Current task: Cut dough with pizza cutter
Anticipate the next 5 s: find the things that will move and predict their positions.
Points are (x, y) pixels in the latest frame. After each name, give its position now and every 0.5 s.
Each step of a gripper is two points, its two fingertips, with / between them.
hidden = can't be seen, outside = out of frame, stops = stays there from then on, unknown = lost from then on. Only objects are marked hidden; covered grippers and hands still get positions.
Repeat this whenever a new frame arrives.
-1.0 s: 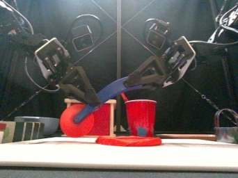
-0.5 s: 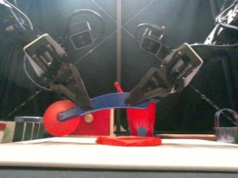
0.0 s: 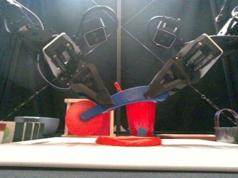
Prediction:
pizza cutter with red wheel and blue handle: (111, 107) (112, 109) (110, 113) (113, 116) (124, 119) (138, 119) (152, 121) (169, 122) (185, 124) (191, 123) (199, 122)
left gripper: (111, 107)/(113, 105) (113, 110)/(115, 108) (109, 114)/(111, 111) (112, 117)/(114, 114) (123, 119)/(125, 117) (138, 120)/(139, 118) (152, 122)/(153, 120) (169, 124)/(169, 122) (185, 125)/(185, 123) (191, 125)/(190, 123) (198, 124)/(198, 122)
right gripper: (146, 96)/(145, 94) (144, 92)/(144, 90) (143, 100)/(142, 98) (147, 107)/(147, 105) (160, 114)/(158, 111) (174, 117)/(171, 114) (189, 120)/(186, 117) (206, 123)/(201, 119) (222, 125)/(215, 122) (227, 124)/(220, 121) (233, 122)/(226, 119)

